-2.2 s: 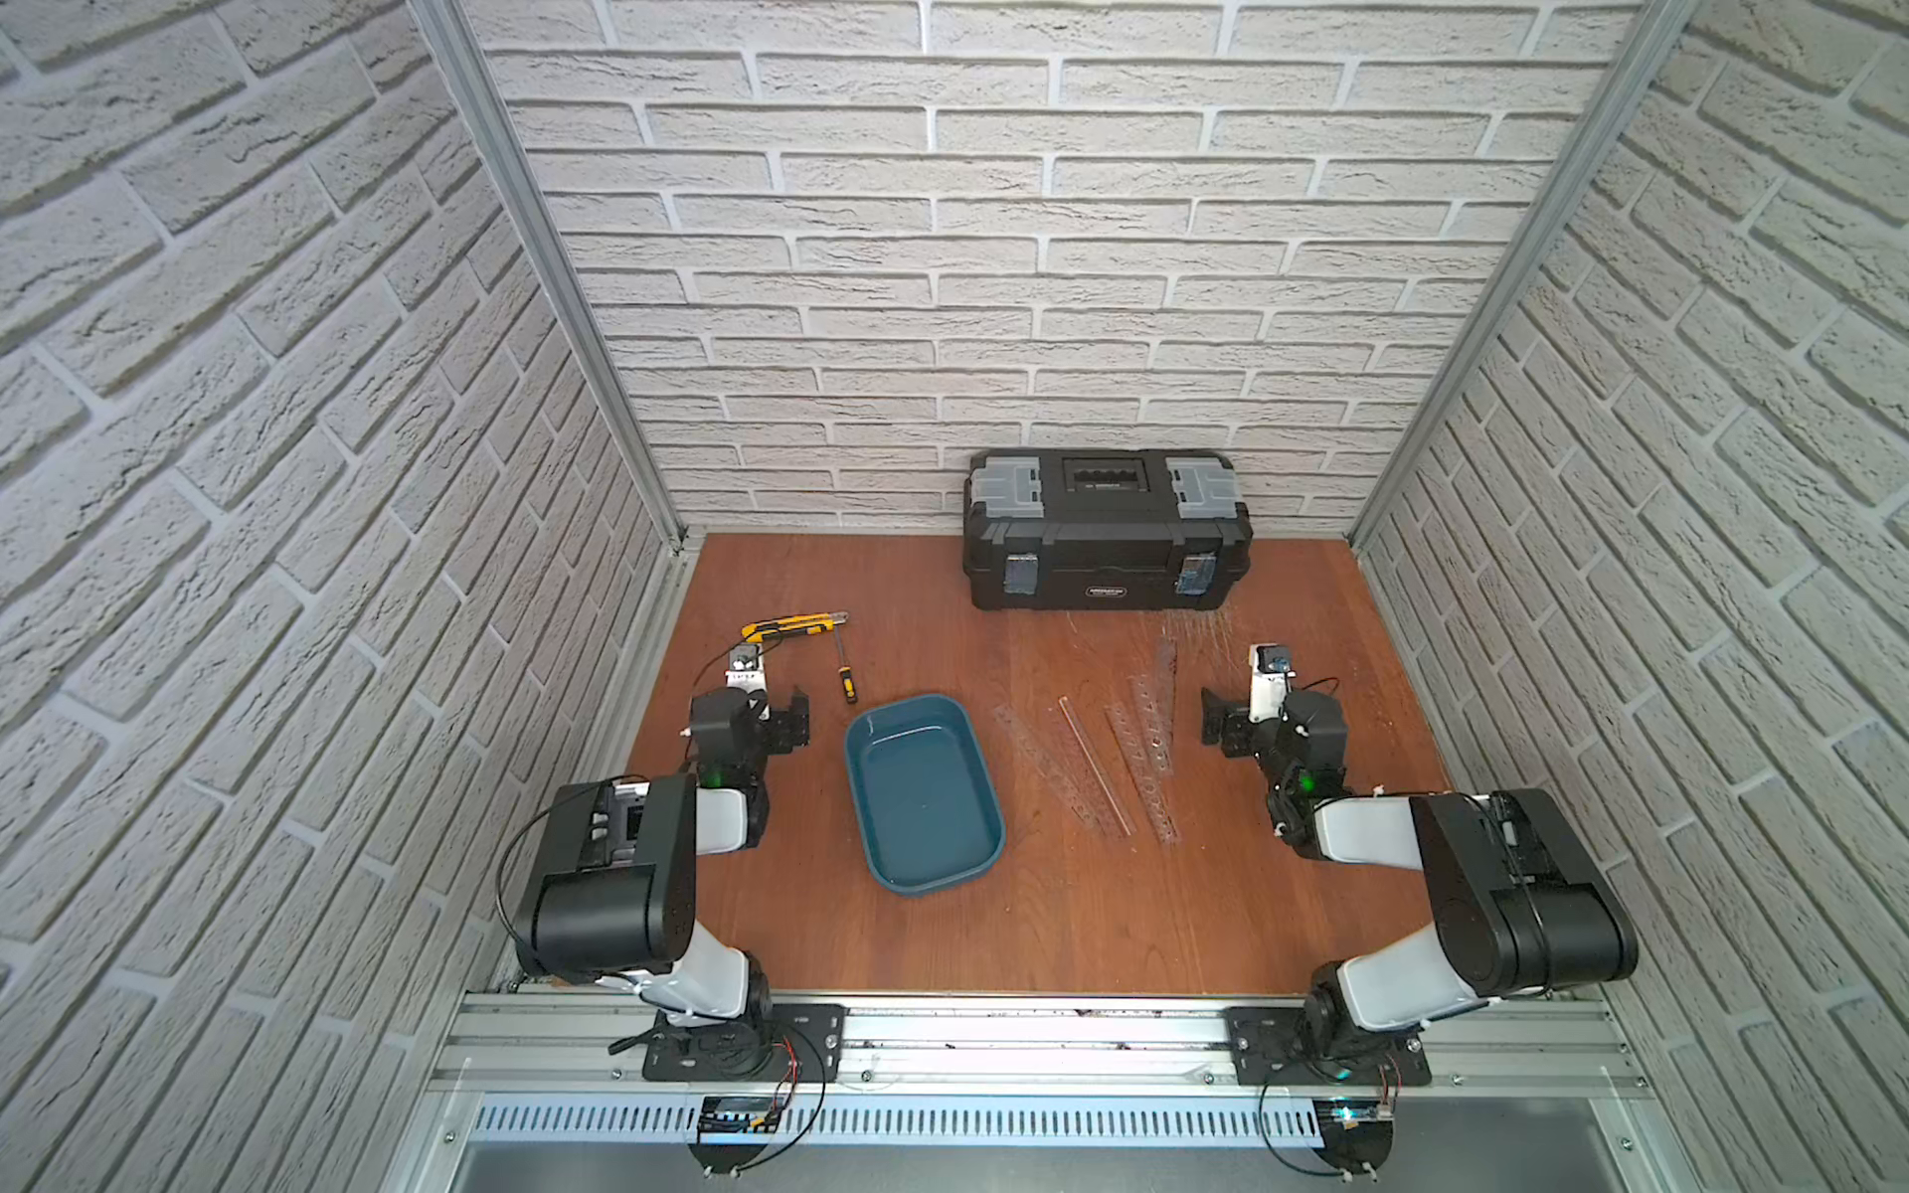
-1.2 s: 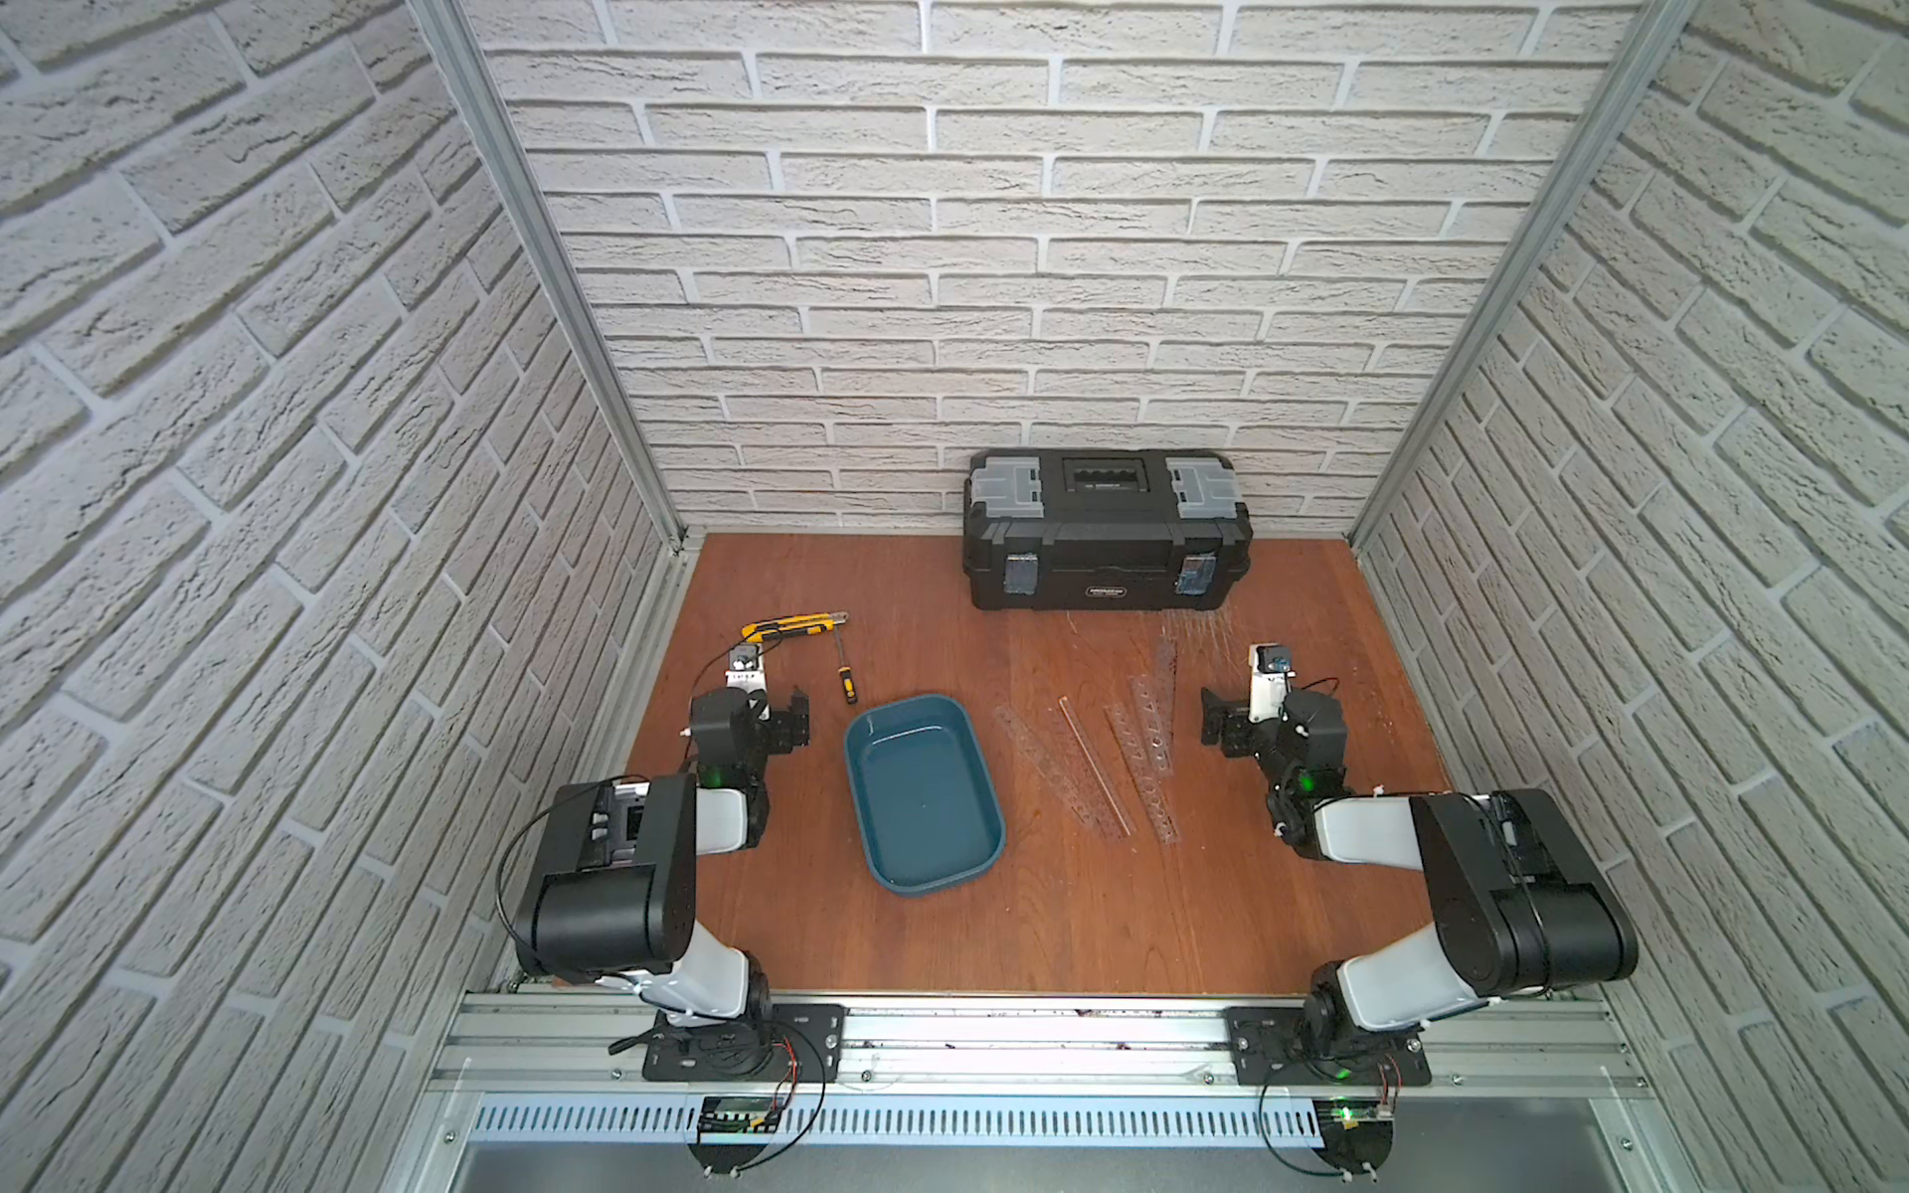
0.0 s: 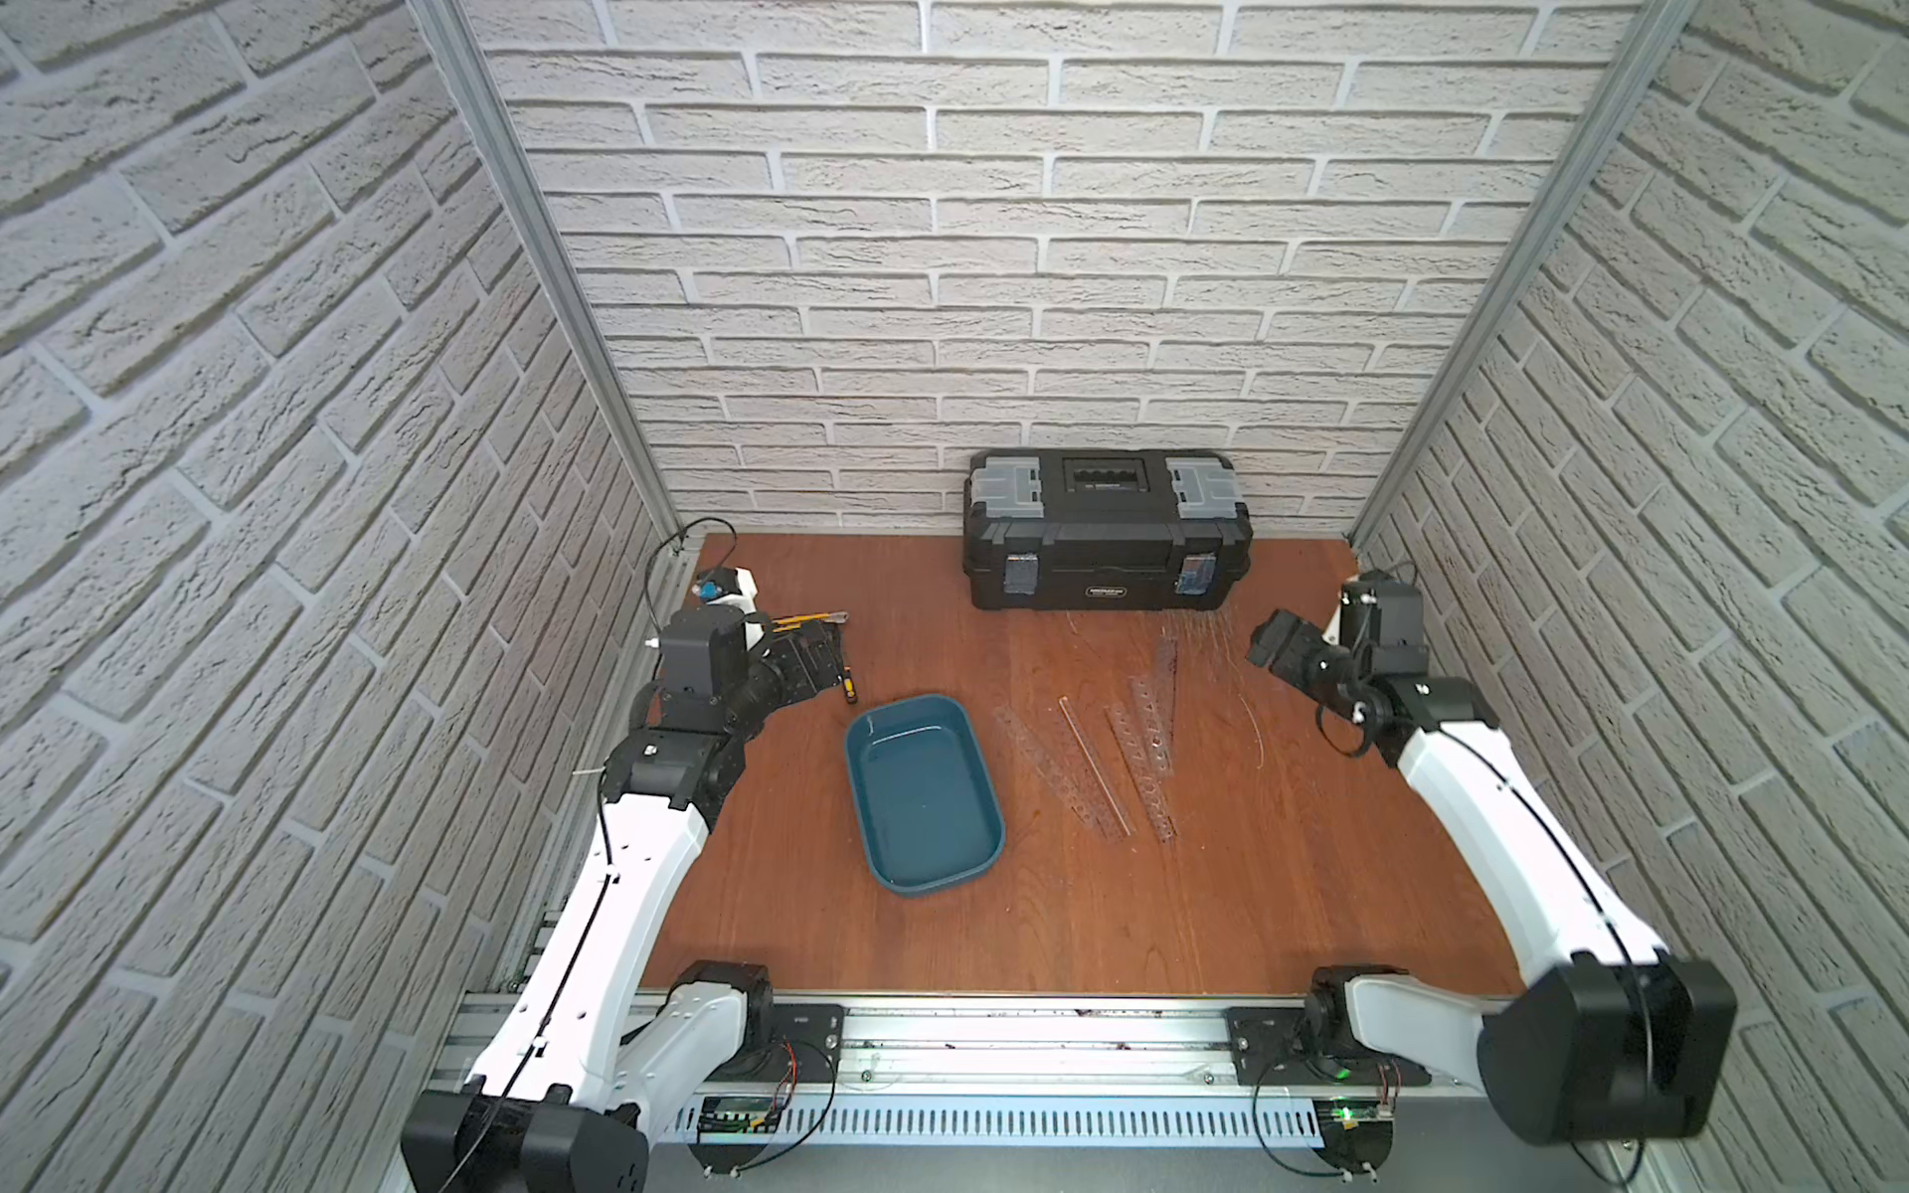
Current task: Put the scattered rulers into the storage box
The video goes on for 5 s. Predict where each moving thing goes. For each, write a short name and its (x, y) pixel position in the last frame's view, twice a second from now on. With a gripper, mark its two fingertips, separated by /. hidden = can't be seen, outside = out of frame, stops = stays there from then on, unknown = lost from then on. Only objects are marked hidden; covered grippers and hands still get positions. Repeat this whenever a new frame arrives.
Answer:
robot's left gripper: (767, 655)/(836, 631) (793, 659)/(863, 638) (808, 669)/(878, 649) (866, 716)/(932, 698) (907, 746)/(969, 735) stops
robot's right gripper: (1255, 636)/(1319, 673) (1164, 669)/(1224, 696) (1137, 638)/(1197, 656) (1125, 678)/(1160, 684) (1136, 713)/(1171, 714) (1139, 728)/(1174, 727) (1141, 750)/(1174, 748) (1141, 751)/(1167, 750) (1143, 750)/(1163, 749) (1147, 740)/(1167, 738) (1131, 749)/(1172, 746)

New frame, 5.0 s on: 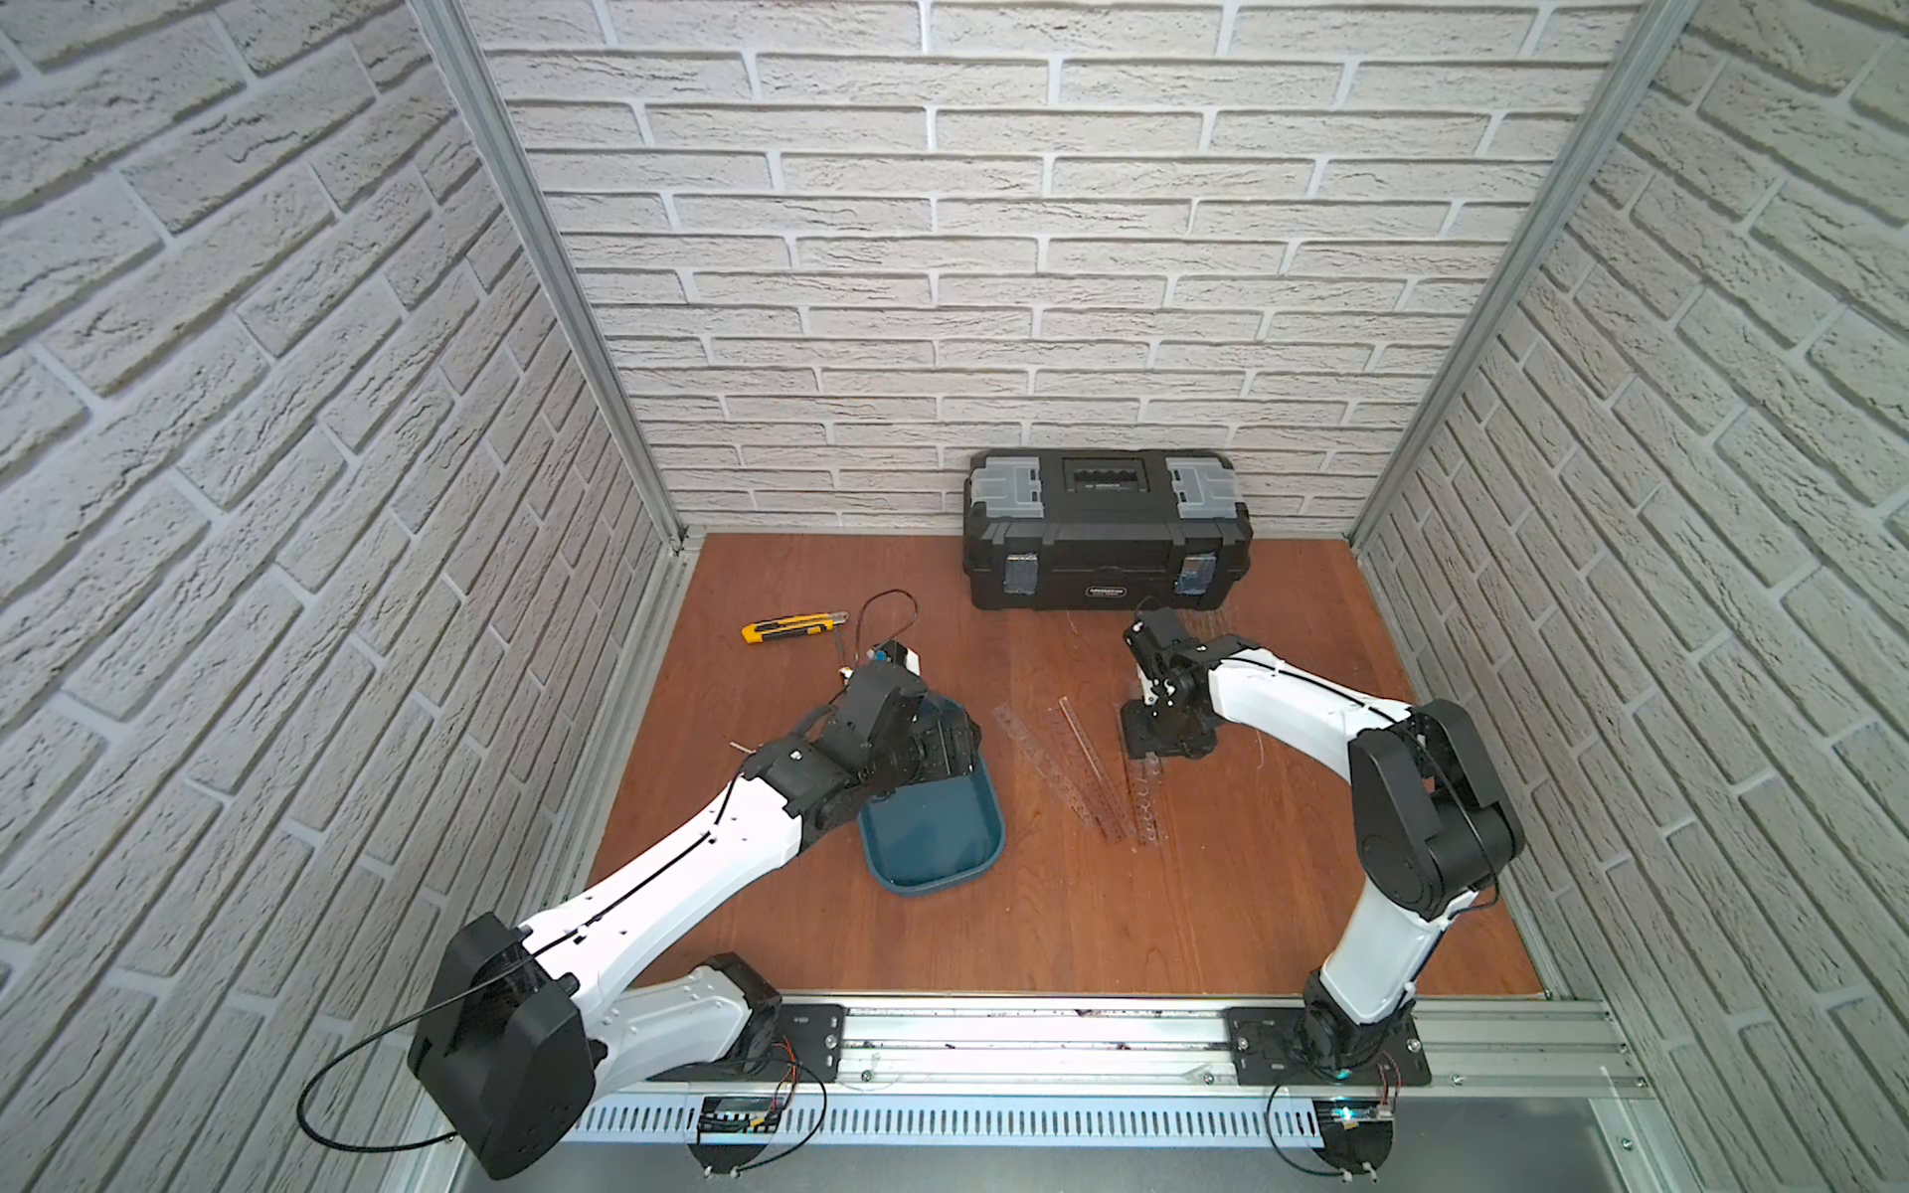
short clear stencil ruler: (1151, 725) (1151, 725) (1151, 725) (1151, 725) (1151, 725) (1151, 721) (1135, 704) (1103, 690) (1068, 683) stops
robot's left gripper: (914, 746)/(977, 734) (913, 745)/(976, 733) (912, 743)/(975, 731) (910, 743)/(973, 730) (906, 744)/(970, 730) (904, 744)/(968, 731) (906, 746)/(971, 732) (955, 711)/(1006, 696) (1003, 684)/(1039, 666) (1031, 673)/(1054, 659) (1048, 670)/(1056, 662)
robot's right gripper: (1131, 749)/(1172, 746) (1134, 761)/(1168, 760) (1137, 770)/(1166, 771) (1143, 772)/(1165, 773) (1144, 773)/(1164, 773) (1151, 778)/(1172, 779) (1140, 758)/(1162, 757) (1100, 748)/(1121, 744) (1078, 747)/(1100, 743) stops

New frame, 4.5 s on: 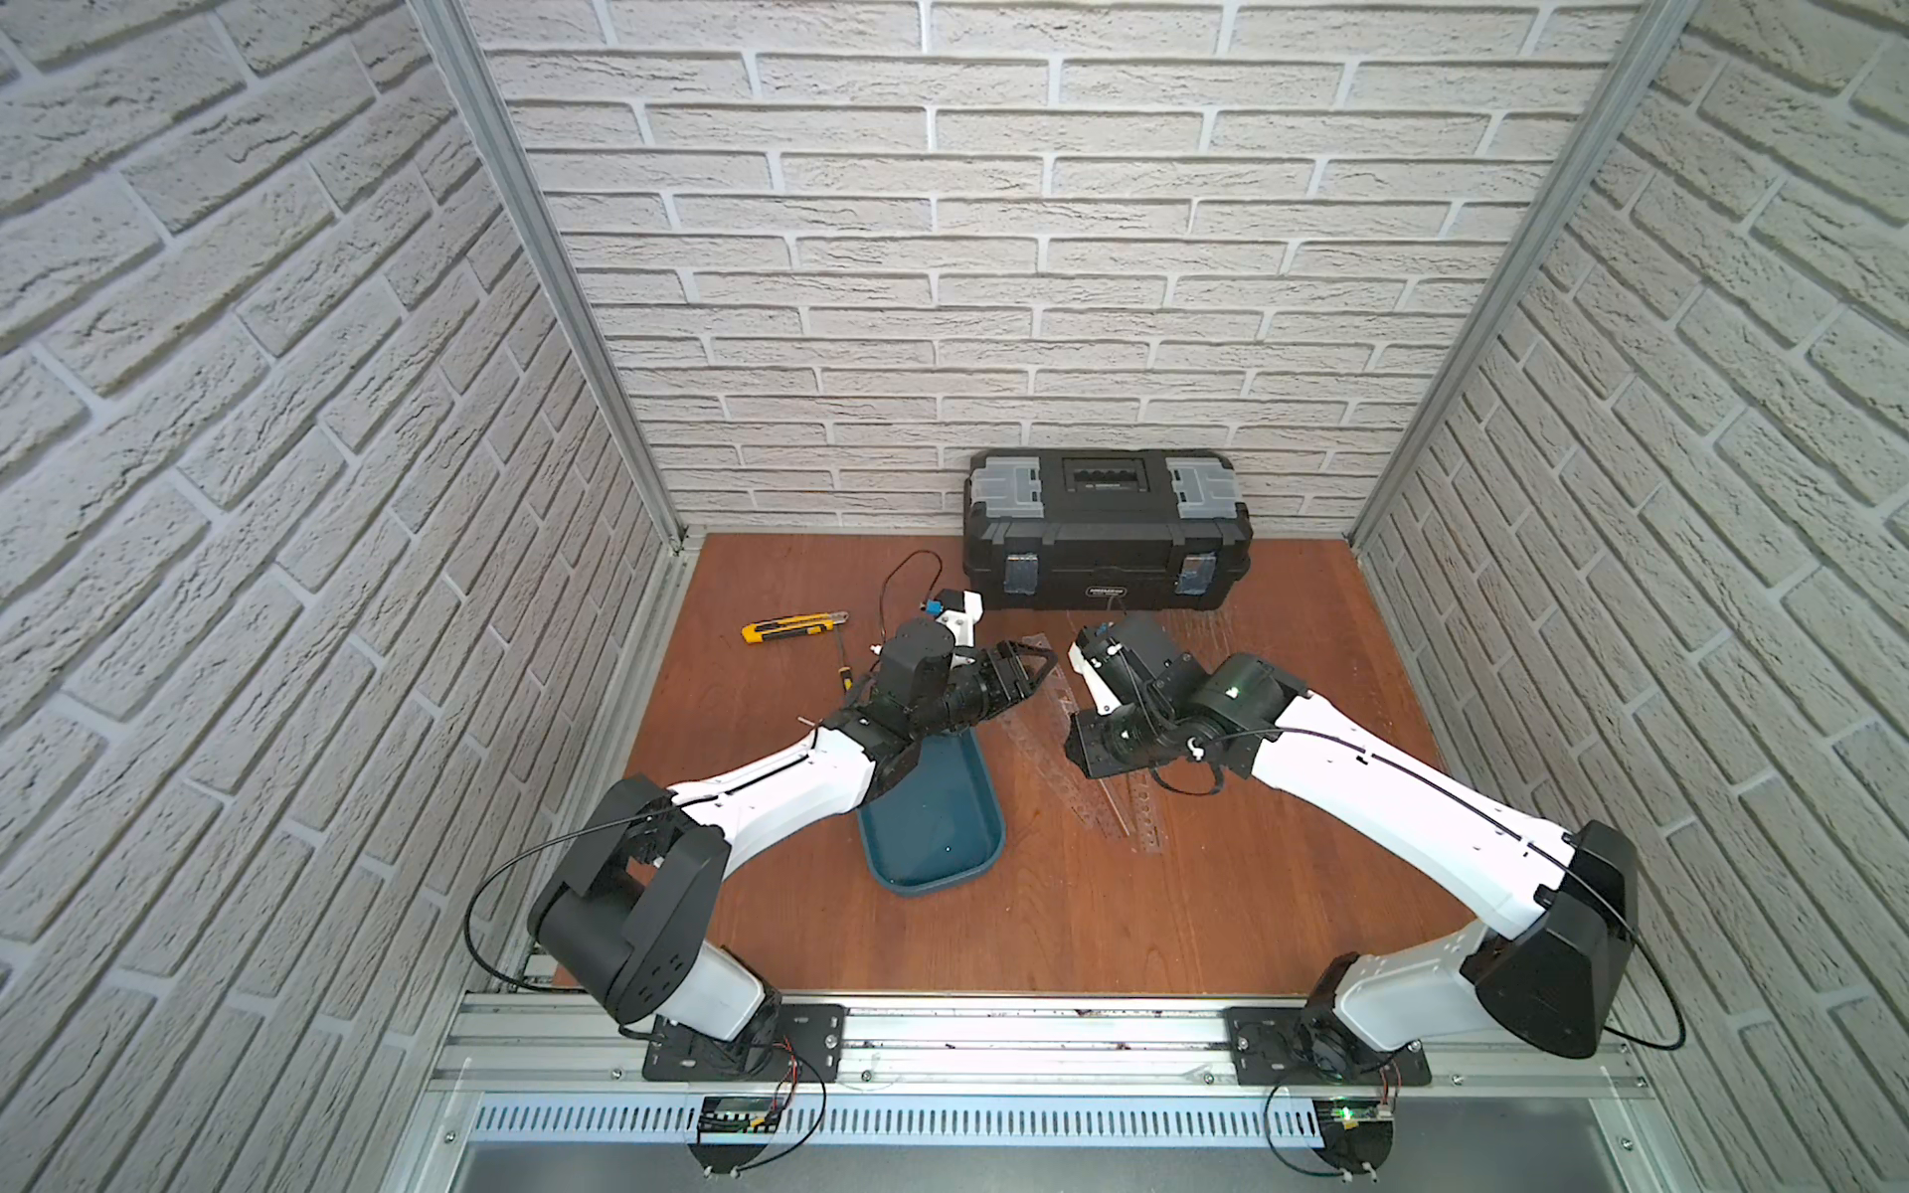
short clear stencil ruler: (1059, 683) (1057, 683) (1053, 683) (1040, 685) (991, 731) (919, 805) (910, 815) stops
robot's left gripper: (1031, 673)/(1054, 659) (1048, 670)/(1056, 662) (1054, 664)/(1055, 662) (1046, 677)/(1047, 675) (964, 669)/(966, 667) (913, 756)/(916, 754) (906, 785)/(910, 784) (873, 784)/(930, 767) (864, 749)/(937, 729) (906, 724)/(971, 707) (943, 717)/(995, 704)
robot's right gripper: (1068, 751)/(1090, 747) (1067, 752)/(1089, 748) (1066, 753)/(1088, 748) (1056, 745)/(1111, 733) (1070, 722)/(1121, 709) (1041, 715)/(1090, 701) (1028, 732)/(1066, 722) (1044, 740)/(1087, 728) (1057, 736)/(1100, 724) (1084, 719)/(1120, 713) (1107, 723)/(1135, 719)

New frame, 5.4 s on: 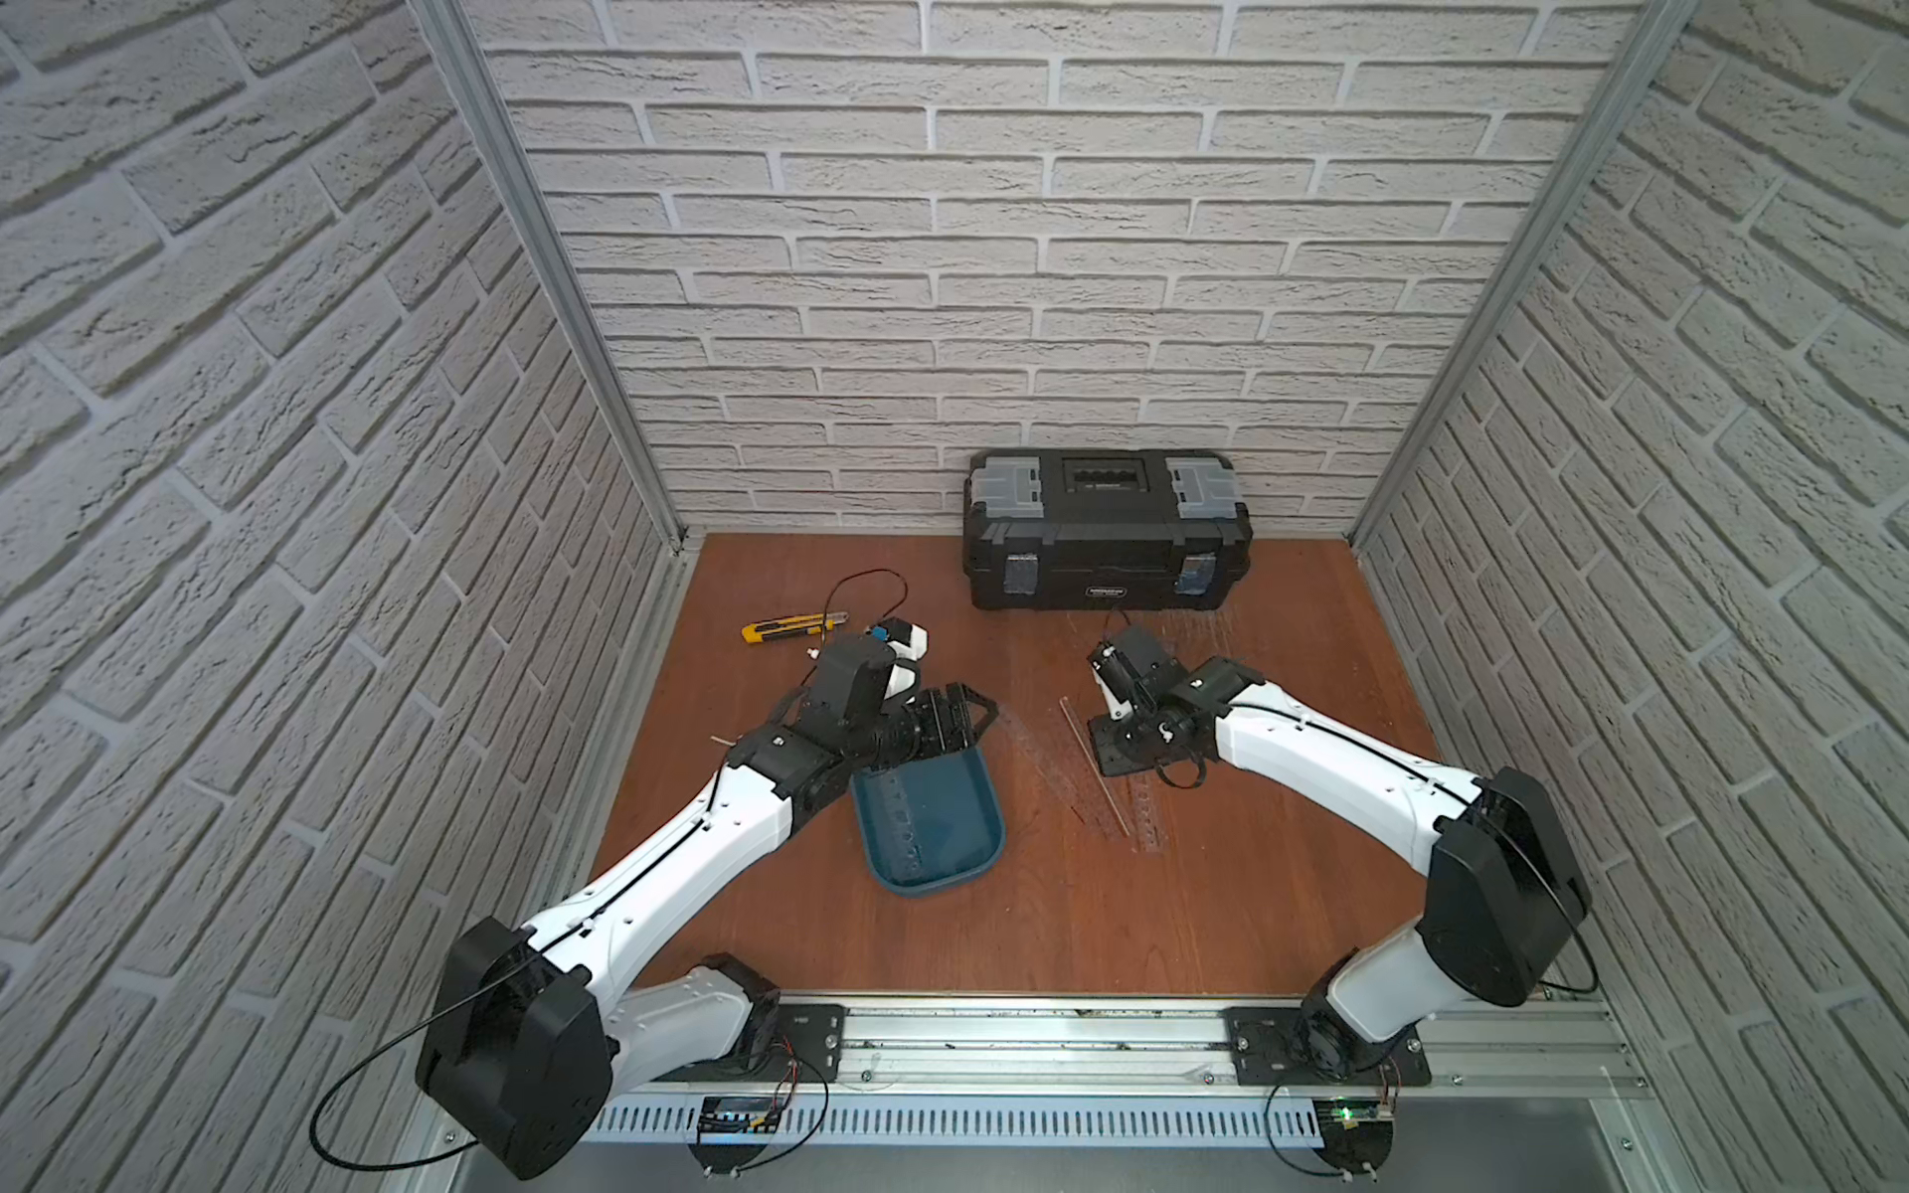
robot's left gripper: (946, 725)/(995, 711) (958, 734)/(1006, 721) (965, 733)/(1013, 724) (1037, 677)/(1081, 678) (1024, 726)/(1065, 730) (1015, 723)/(1057, 726) (1009, 720)/(1052, 722) (1003, 706)/(1045, 709) stops
robot's right gripper: (1102, 755)/(1120, 751) (1129, 736)/(1163, 735) (1140, 774)/(1172, 772) (1162, 769)/(1193, 772) (1108, 801)/(1136, 802) (1071, 841)/(1098, 841) stops

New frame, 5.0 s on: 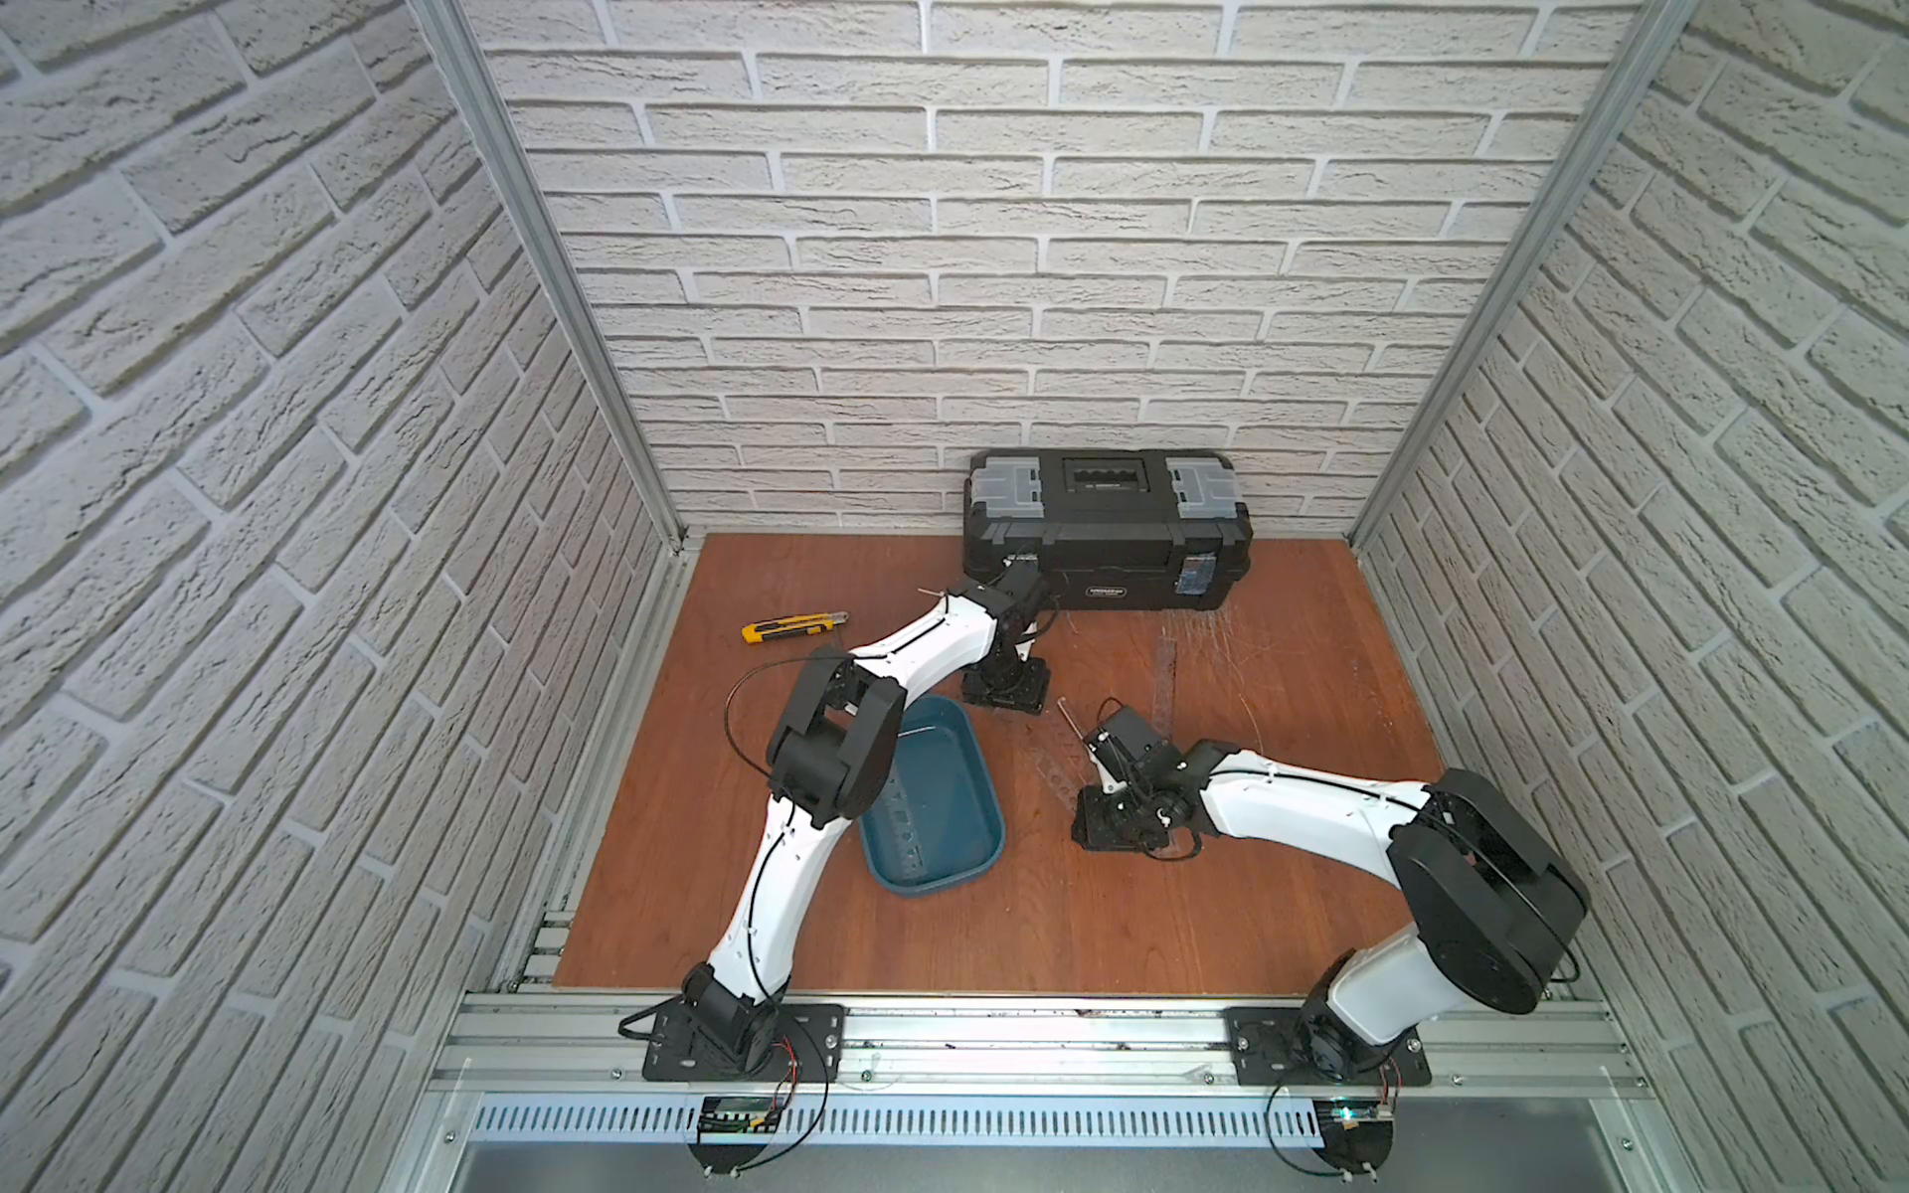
robot's left gripper: (999, 706)/(1040, 713) (1003, 702)/(1042, 708) (1004, 698)/(1042, 704) (1004, 698)/(1042, 704) (1017, 715)/(1055, 721) (1028, 734)/(1067, 740) (1017, 746)/(1057, 751) (1002, 738)/(1042, 743) (925, 615)/(972, 610) (893, 665)/(939, 658) (897, 663)/(943, 656)
robot's right gripper: (1072, 836)/(1100, 838) (1061, 825)/(1088, 827) (1056, 818)/(1083, 820) (1057, 818)/(1084, 820) (1054, 810)/(1081, 813) (1053, 809)/(1081, 811) (1063, 797)/(1089, 796) (1057, 812)/(1086, 806) (1014, 795)/(1050, 776) (1005, 791)/(1037, 770) (1016, 779)/(1026, 772)

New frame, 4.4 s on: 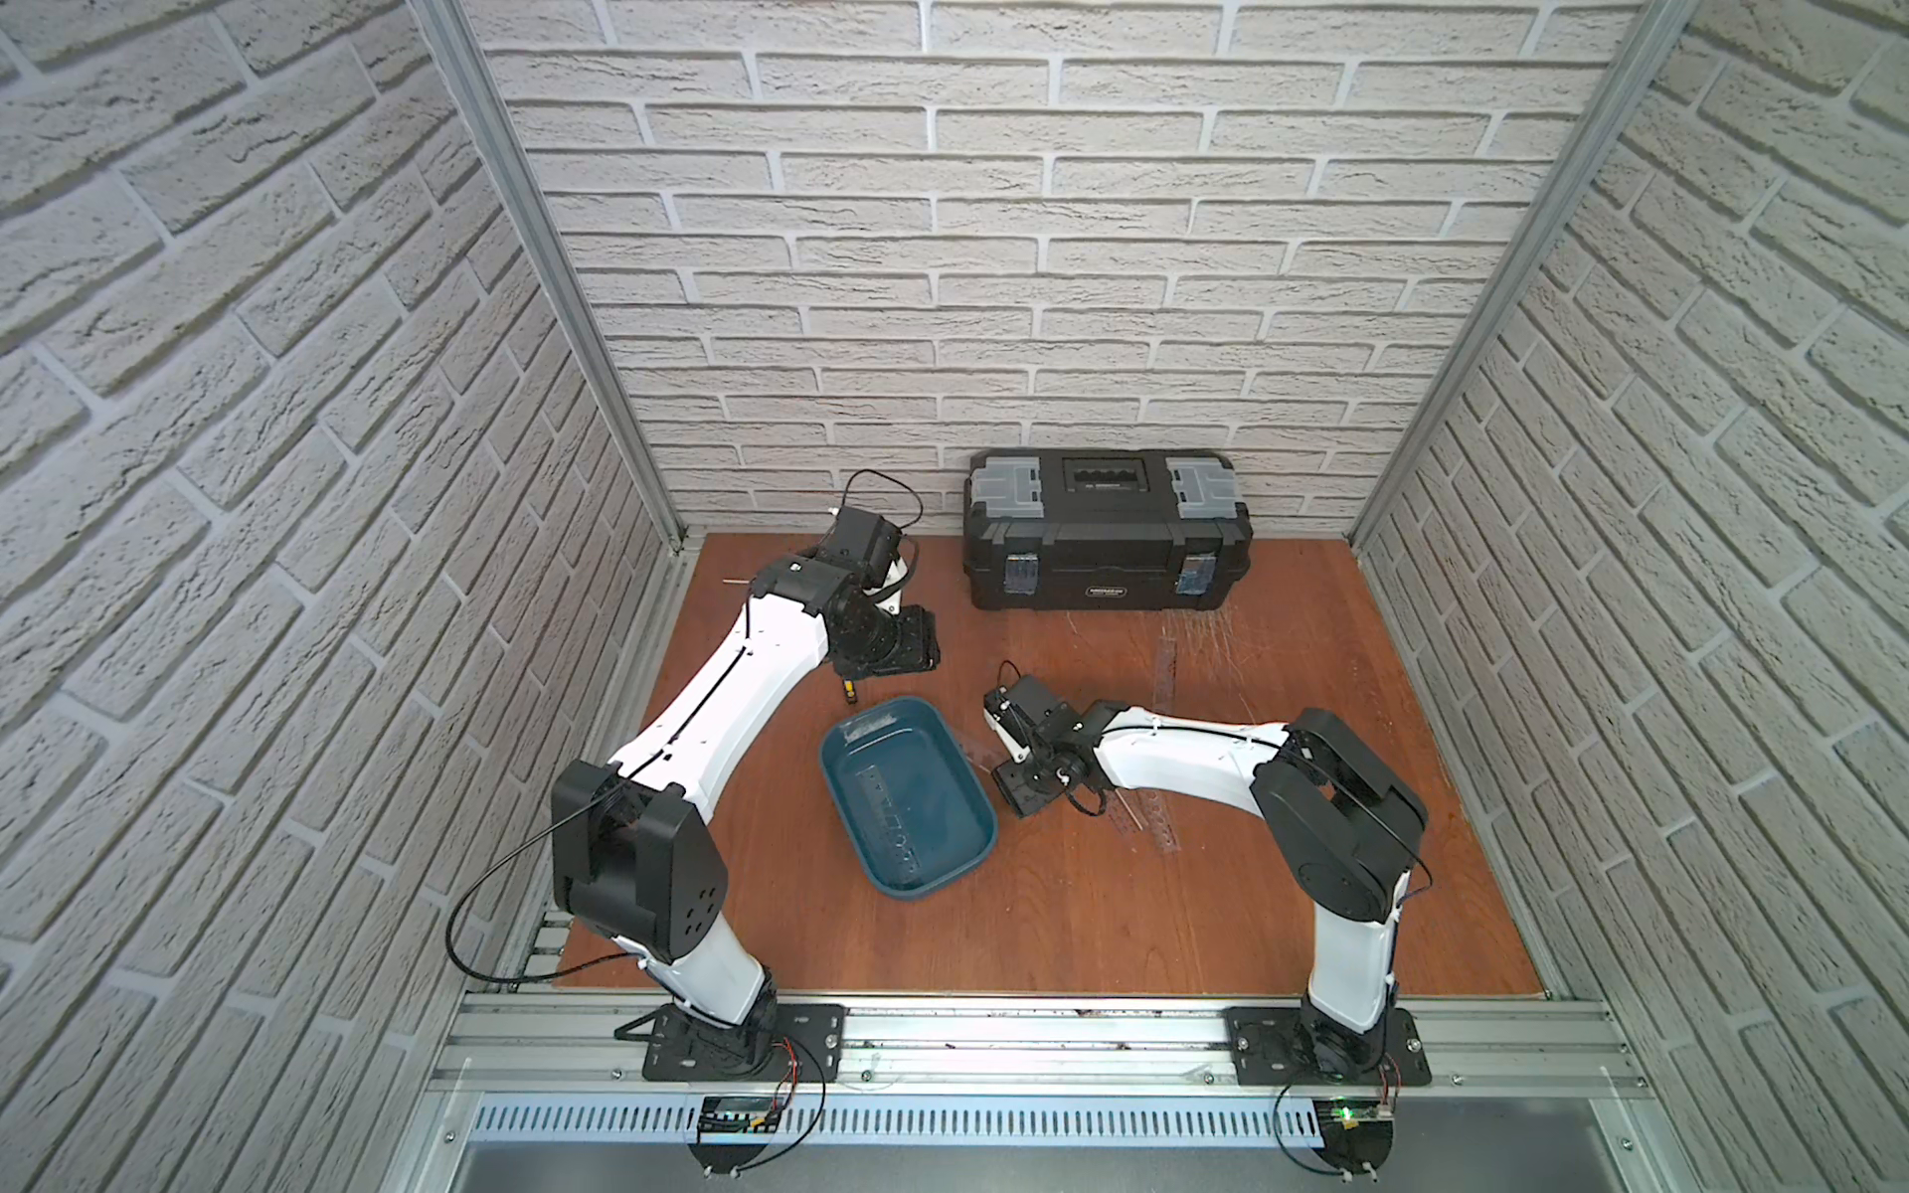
robot's left gripper: (891, 666)/(938, 659) (896, 663)/(943, 656) (911, 668)/(957, 662) (976, 690)/(1017, 690) (998, 713)/(1038, 714) (1004, 717)/(1044, 719) stops
robot's right gripper: (1005, 794)/(1038, 773) (1010, 778)/(1025, 770) (1051, 790)/(1053, 789) (1057, 803)/(1077, 795) (1071, 817)/(1111, 808) (1074, 857)/(1116, 861) (1059, 845)/(1097, 858) (1057, 848)/(1095, 862) (1055, 851)/(1093, 865) (1041, 833)/(1079, 847) (1026, 815)/(1063, 825)

